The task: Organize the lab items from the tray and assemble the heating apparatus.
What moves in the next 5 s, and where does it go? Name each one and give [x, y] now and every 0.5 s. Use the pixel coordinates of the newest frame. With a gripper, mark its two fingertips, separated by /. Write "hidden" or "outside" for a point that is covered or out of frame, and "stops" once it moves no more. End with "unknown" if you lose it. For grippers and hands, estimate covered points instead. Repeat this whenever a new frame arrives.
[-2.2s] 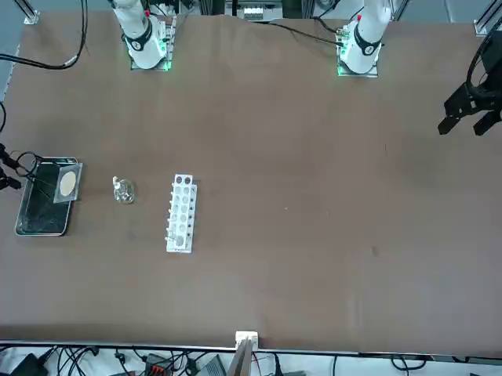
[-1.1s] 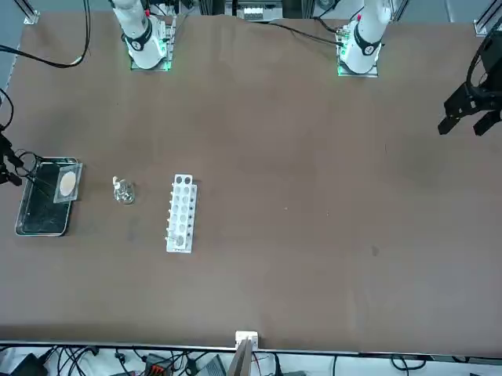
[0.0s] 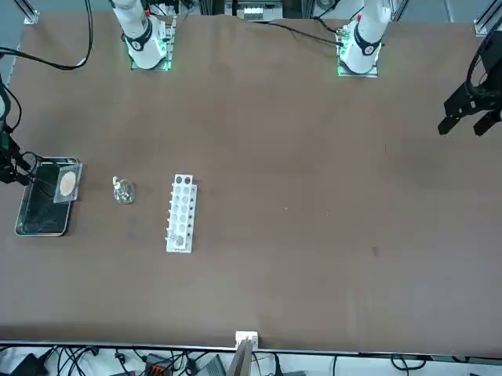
black wire tripod stand: [36, 172] [36, 172] [36, 172] [36, 171] [34, 172] [26, 173] [17, 172] [35, 182] [70, 192] [96, 189] [106, 183]
left gripper: [27, 183]/[29, 168] [28, 183]/[30, 169] [29, 182]/[32, 174] [29, 181]/[33, 176] [26, 183]/[29, 178] [17, 185]/[20, 180] [11, 189]/[14, 184] [25, 199]/[29, 193] [59, 208]/[62, 202] [89, 204]/[92, 198] [99, 196]/[102, 191]

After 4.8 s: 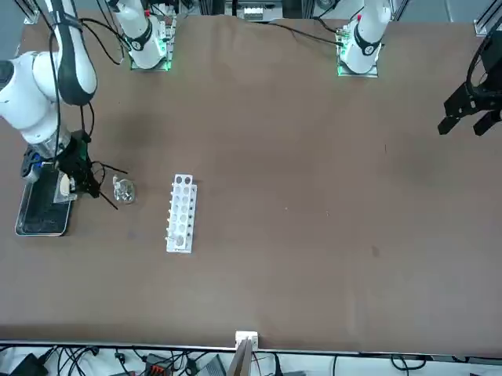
black wire tripod stand: [104, 183] [109, 183] [115, 185] [116, 185] stops
left gripper: [96, 197]/[100, 191] [102, 196]/[105, 190] [108, 197]/[111, 192] [110, 198]/[113, 192] [111, 198]/[115, 193] [112, 201]/[115, 192] [110, 204]/[114, 184] [96, 201]/[97, 174] [78, 194]/[74, 165] [73, 189]/[65, 162] [76, 191]/[70, 169]

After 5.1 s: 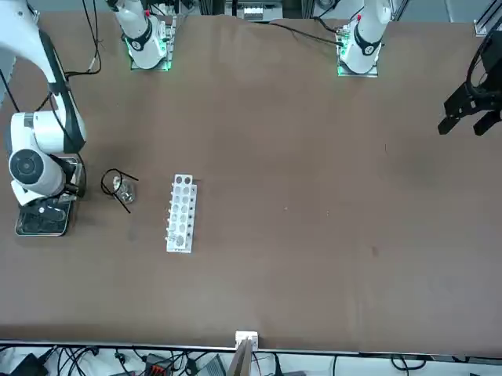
left gripper: [78, 193]/[72, 172] [78, 193]/[75, 176] [79, 193]/[76, 178] [79, 192]/[77, 179] [78, 188]/[77, 183] [77, 187]/[76, 184] [72, 188]/[71, 186] [68, 190]/[67, 187] [64, 191]/[64, 188] [55, 193]/[55, 190] [40, 194]/[39, 192]

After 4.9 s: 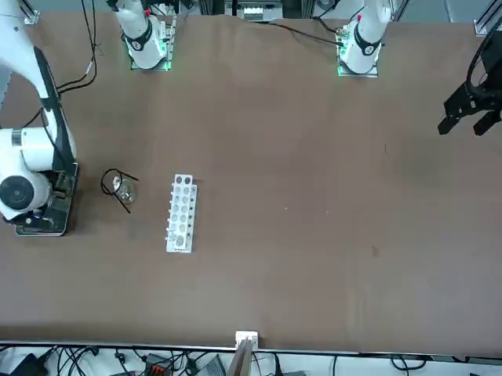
wire gauze with round ceramic centre: hidden hidden hidden [25, 194] [69, 192] [90, 188] [99, 186] [105, 185] [110, 183] stops
left gripper: [43, 194]/[42, 192] [30, 194]/[29, 192] [16, 193]/[15, 191] [29, 193]/[29, 190] [72, 193]/[72, 190] [94, 191]/[94, 188] [104, 189]/[104, 186] [111, 187]/[111, 184] [116, 185]/[116, 182] stops

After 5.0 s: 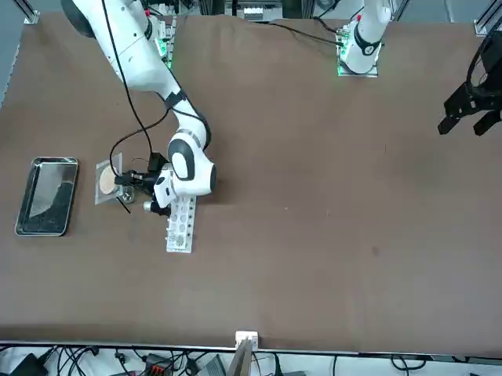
left gripper: [115, 182]/[115, 179] [115, 181]/[115, 178] [115, 181]/[115, 178] [116, 181]/[116, 178] [116, 181]/[115, 178] [117, 182]/[113, 178] [118, 182]/[112, 178] [118, 181]/[113, 177] [120, 180]/[115, 176] [125, 176]/[119, 171] [120, 169]/[115, 163]

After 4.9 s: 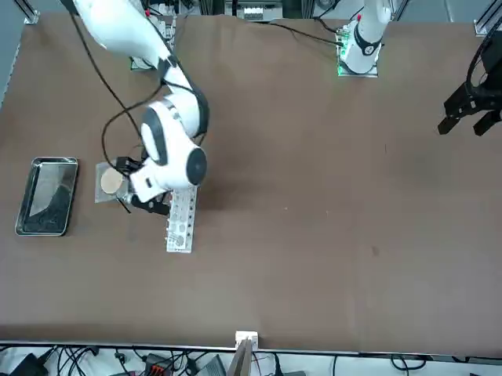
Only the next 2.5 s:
left gripper: [123, 168]/[117, 162] [112, 172]/[108, 166] [100, 175]/[99, 169] [88, 174]/[88, 168] [76, 169]/[77, 163] [63, 164]/[66, 157]

